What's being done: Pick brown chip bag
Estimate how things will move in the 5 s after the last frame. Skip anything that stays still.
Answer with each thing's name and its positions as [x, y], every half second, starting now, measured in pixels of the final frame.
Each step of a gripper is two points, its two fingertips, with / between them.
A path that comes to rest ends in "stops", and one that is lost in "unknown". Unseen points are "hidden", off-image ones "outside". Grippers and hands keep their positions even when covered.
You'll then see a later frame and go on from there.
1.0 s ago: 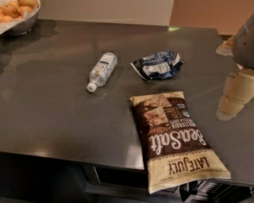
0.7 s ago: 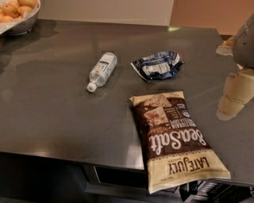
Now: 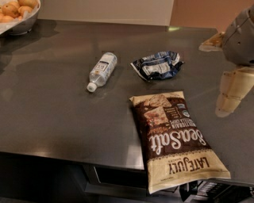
brown chip bag: [174, 140] [174, 140] [174, 140] [174, 140] [174, 140] [174, 139] [173, 138] [175, 127] [178, 121] [177, 105] [172, 84]
robot gripper: [200, 49]/[219, 115] [179, 53]/[213, 114] [163, 63]/[205, 116] [152, 75]/[198, 120] [144, 92]/[193, 130] [142, 98]/[189, 131] [144, 102]/[181, 129] [154, 99]/[174, 118] [160, 91]/[175, 108] [161, 75]/[177, 92] [158, 52]/[175, 70]

